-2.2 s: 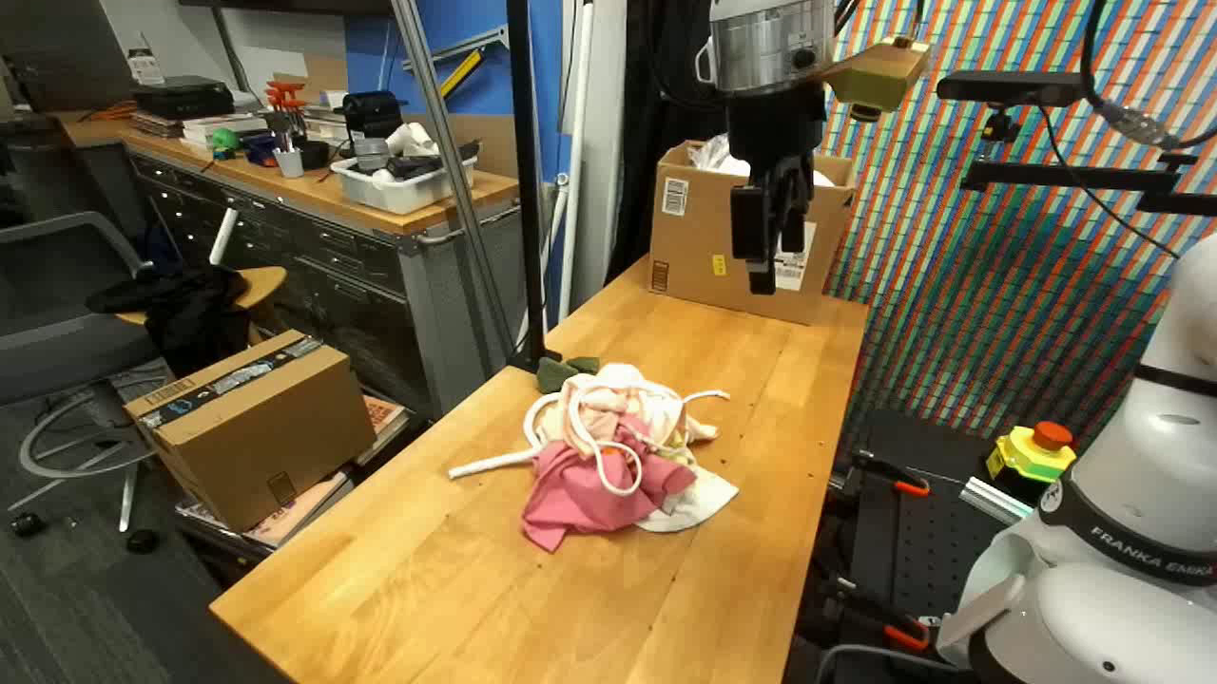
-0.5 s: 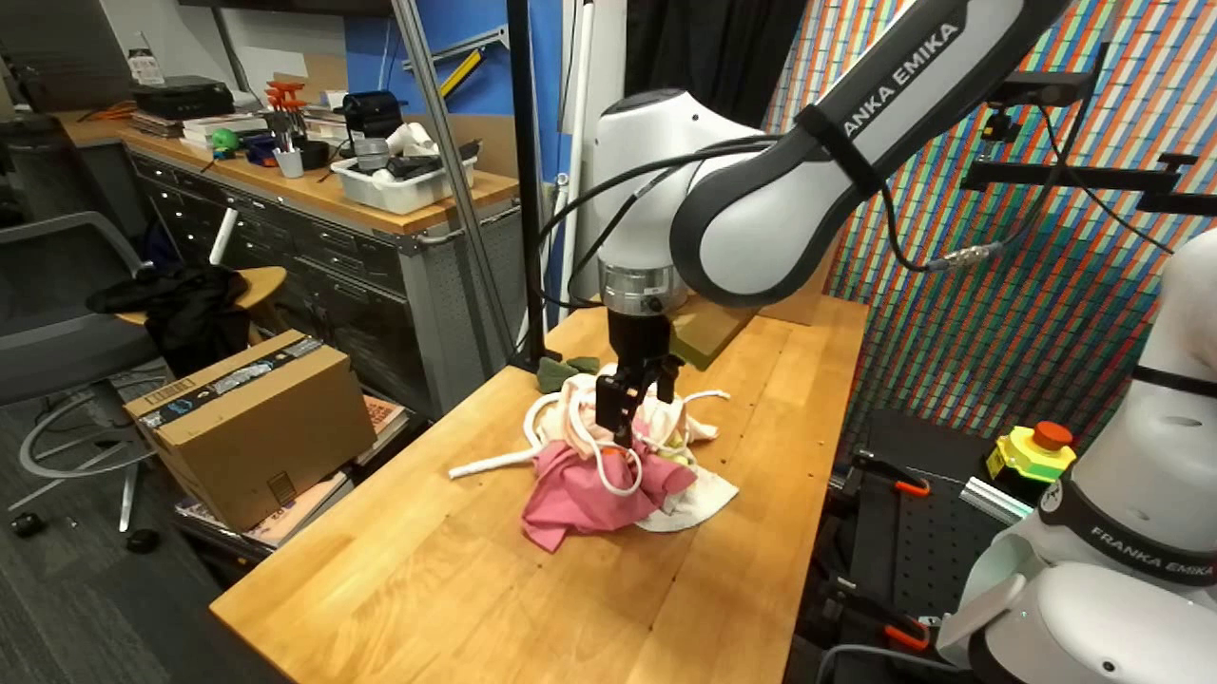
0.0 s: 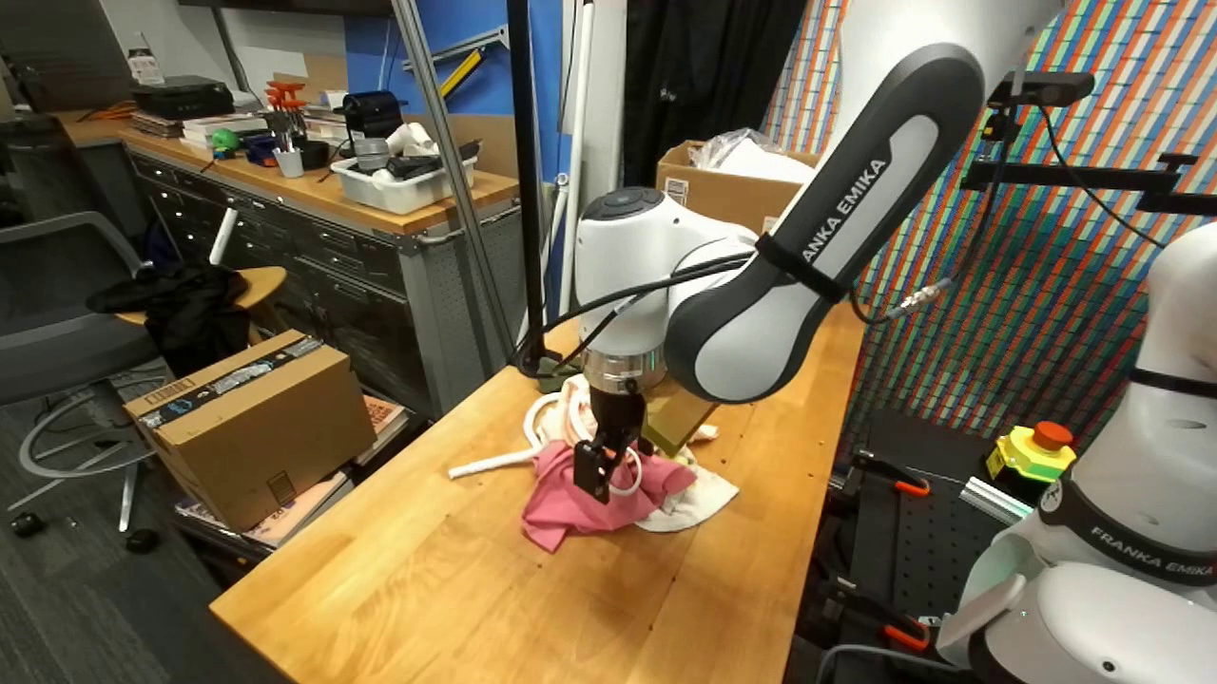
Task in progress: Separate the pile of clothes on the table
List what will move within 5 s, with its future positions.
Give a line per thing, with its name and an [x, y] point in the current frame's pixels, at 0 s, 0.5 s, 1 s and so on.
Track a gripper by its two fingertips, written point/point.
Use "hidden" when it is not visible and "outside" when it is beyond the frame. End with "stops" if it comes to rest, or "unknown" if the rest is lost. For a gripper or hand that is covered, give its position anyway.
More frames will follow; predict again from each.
pink cloth: [599, 486] [599, 486] [599, 486] [598, 487] [596, 487] [597, 473] [600, 399] [585, 282] [597, 172] [628, 93] [674, 72]
thin white cord: [633, 427] [633, 427] [633, 429] [633, 430] [633, 428] [636, 415] [649, 381] [665, 339] [671, 273] [680, 190] [713, 151]
gripper: [644, 451]/[604, 495] [632, 472]/[595, 521] [623, 467]/[588, 513] [612, 475]/[591, 505] [608, 479]/[597, 495] [605, 451]/[602, 455] [611, 357]/[607, 362] [612, 237]/[607, 240] [628, 129]/[621, 130] [660, 47]/[654, 46] [701, 29]/[694, 27]

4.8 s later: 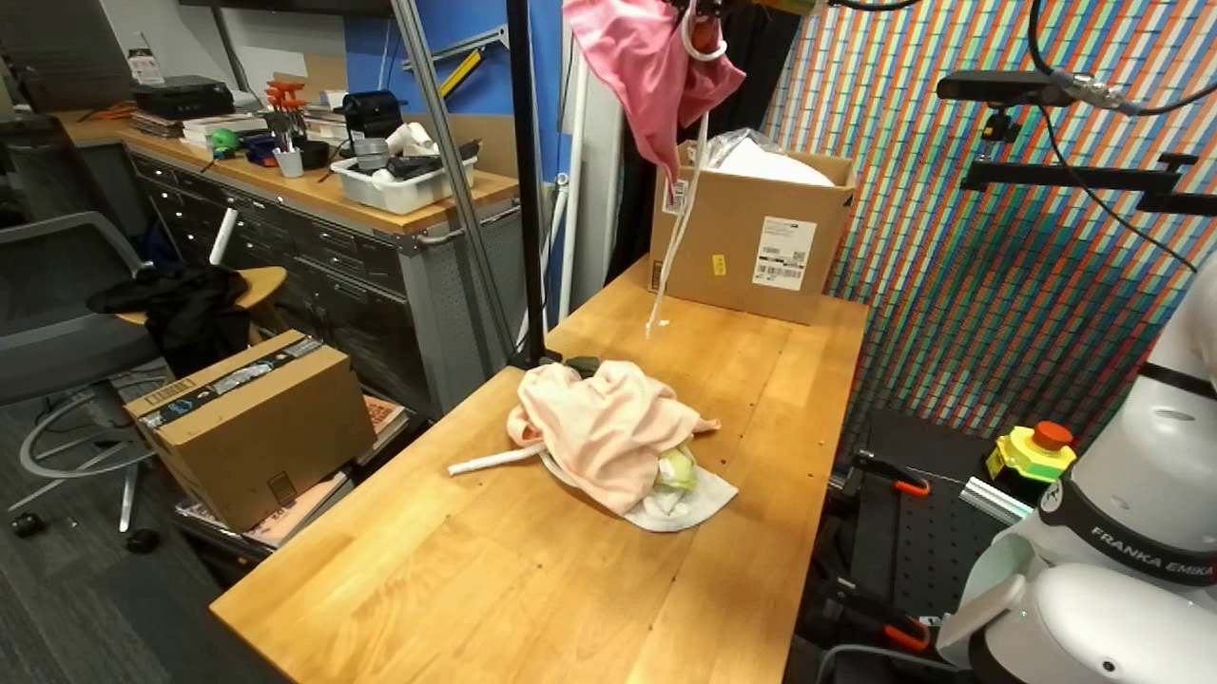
pink cloth: [654, 63] [704, 86] [759, 135] [800, 163] [809, 160] [818, 157] [799, 184] [765, 248] [715, 300] [695, 322] [682, 326]
thin white cord: [688, 137] [749, 172] [788, 216] [813, 241] [817, 247] [821, 253] [810, 274] [787, 306] [753, 331] stops
gripper: [683, 25]/[677, 23] [726, 49]/[720, 47] [780, 99]/[775, 98] [830, 127]/[824, 126] [882, 94]/[876, 94] [875, 84]/[869, 85] [817, 141]/[811, 142] [774, 211]/[769, 211] [725, 261]/[721, 261] [697, 292]/[693, 292] [681, 305]/[678, 304]

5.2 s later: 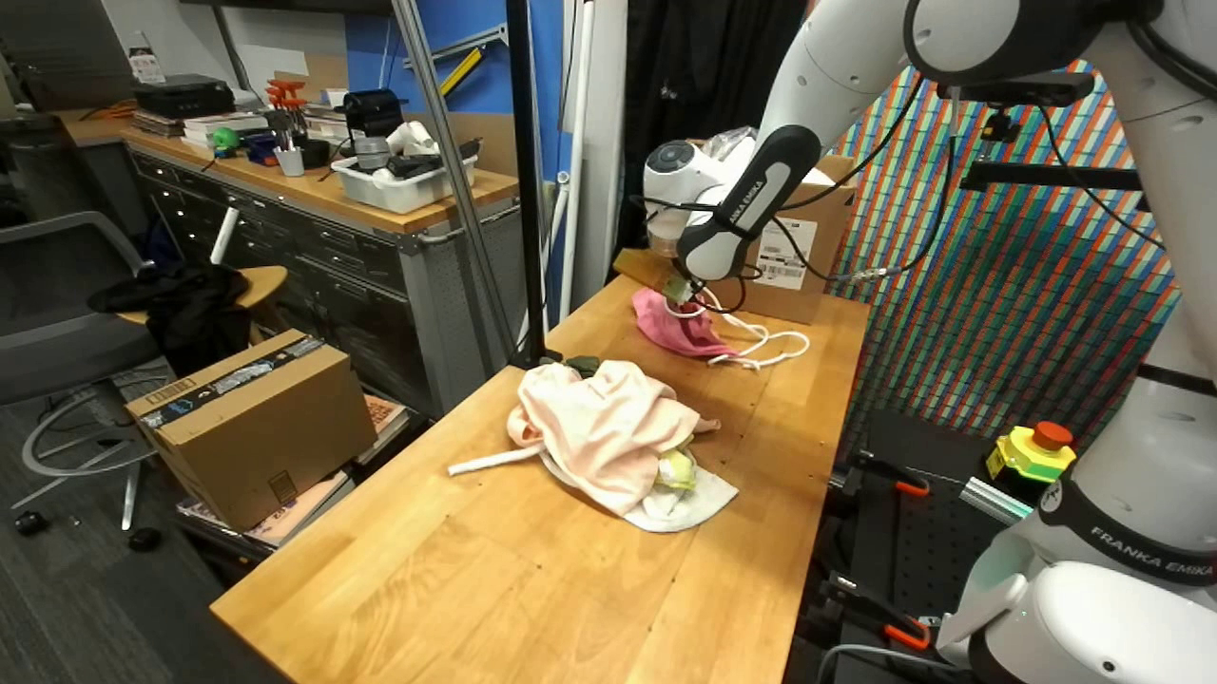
gripper: [677, 299]/[674, 297] [667, 294]/[664, 292] [668, 321]/[649, 305] [659, 301]/[624, 276] [669, 283]/[626, 264] [709, 318]/[660, 317] [735, 318]/[688, 336] [716, 304]/[677, 331] [735, 307]/[701, 336] [750, 310]/[718, 341] [749, 310]/[719, 341]

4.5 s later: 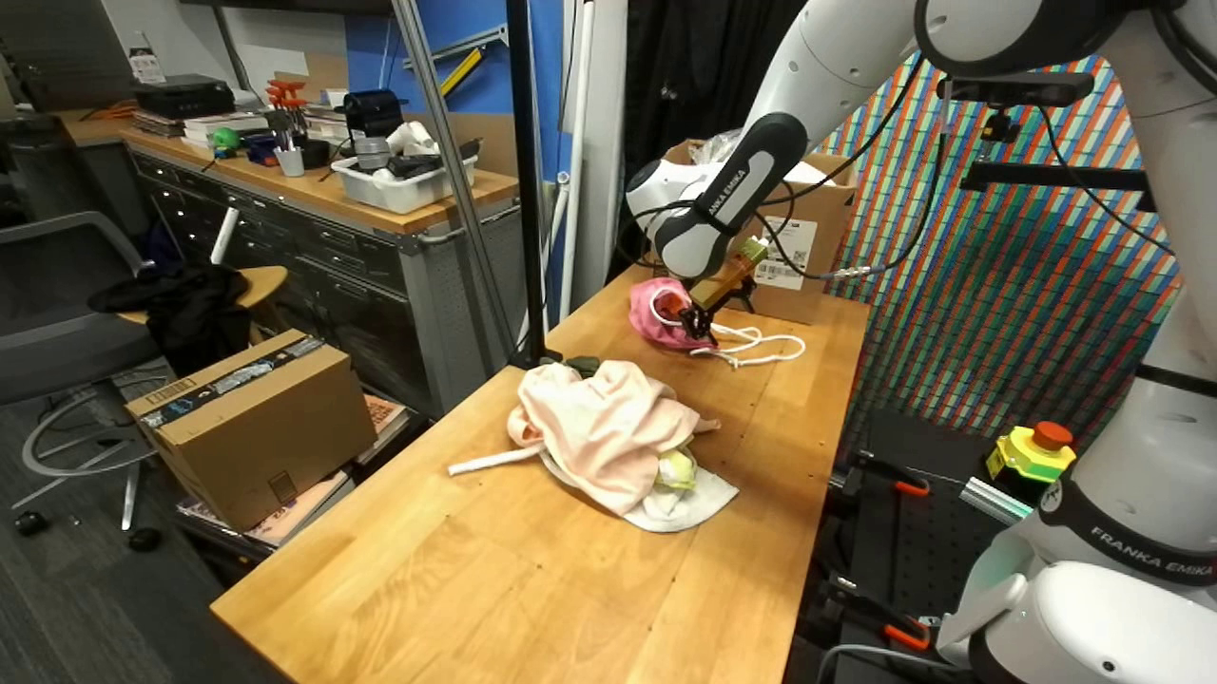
thin white cord: [726, 334] [726, 334] [726, 334] [726, 334] [726, 334] [727, 334] [729, 333] [739, 335] [754, 340] [785, 349] [807, 353]
gripper: [750, 310]/[717, 341] [749, 311]/[719, 341] [749, 306]/[720, 335] [744, 306]/[716, 336] [745, 309]/[718, 337] [752, 315]/[738, 330] [739, 316]/[738, 318] [738, 312]/[737, 314] [770, 314]/[769, 315] [818, 323]/[816, 325] [853, 321]/[851, 322]

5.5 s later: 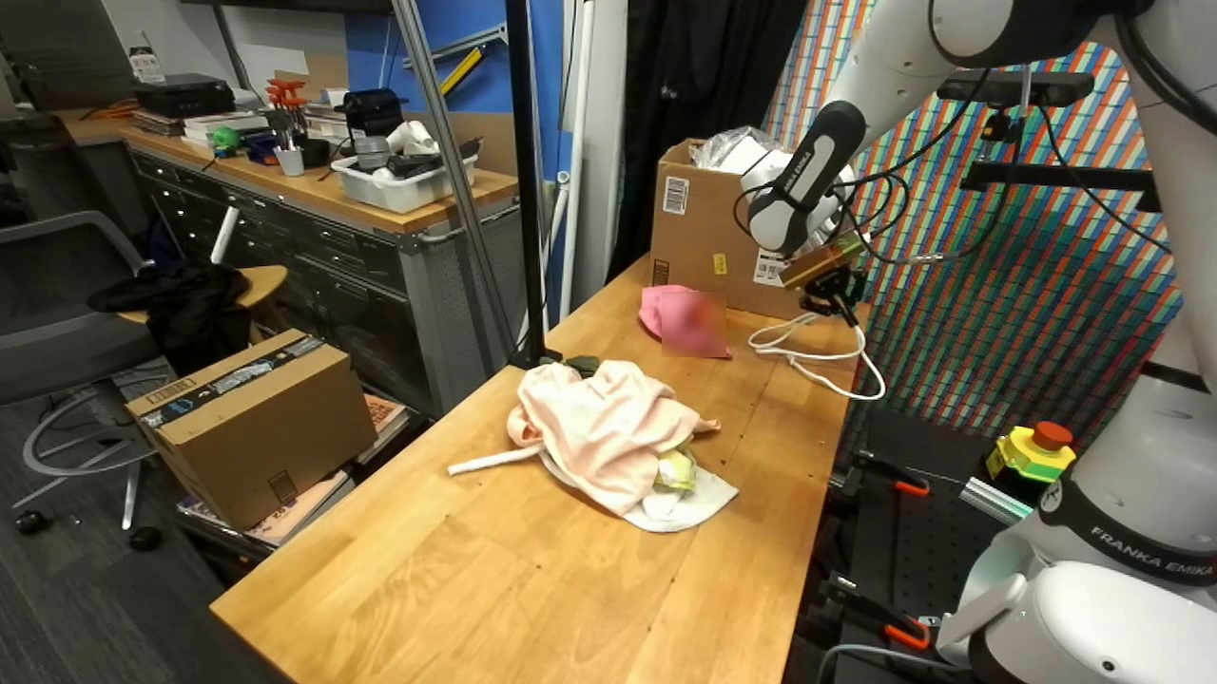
gripper: [857, 320]/[855, 321] [851, 320]/[845, 323] [859, 310]/[825, 324] [811, 291]/[766, 310] [726, 290]/[681, 314] [671, 317]/[631, 349] [657, 353]/[623, 384] [658, 385]/[630, 414] [655, 402]/[635, 428] [644, 410]/[637, 420] [630, 396]/[629, 398]

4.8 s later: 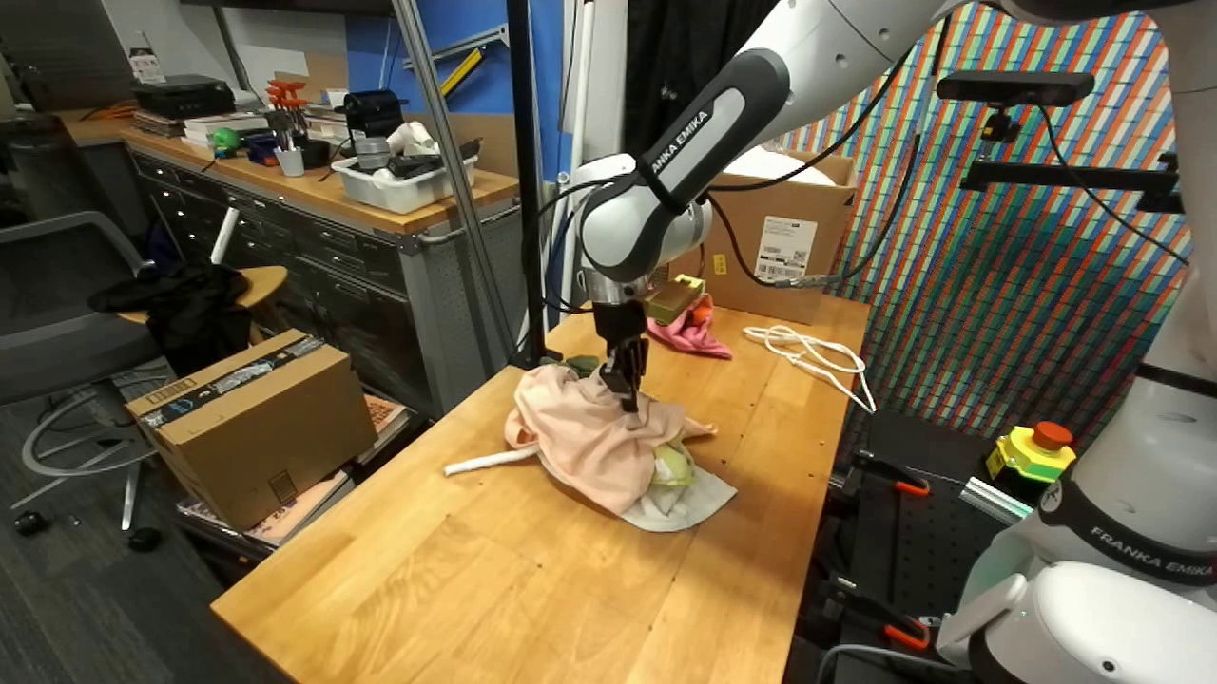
peach cloth: [599, 431] [595, 414] [582, 394] [551, 397] [506, 444] [451, 505] [395, 538] [377, 577] [386, 589] stops
yellow cloth: [654, 443] [654, 427] [645, 424] stops
gripper: [635, 406]/[633, 409] [626, 367]/[625, 370] [601, 330]/[600, 333] [563, 325]/[562, 328] [512, 364]/[511, 369] [449, 421]/[448, 427] [391, 458]/[388, 464] [366, 468]/[356, 479] [399, 439]/[354, 489] [458, 377]/[407, 432] [530, 336]/[489, 377]

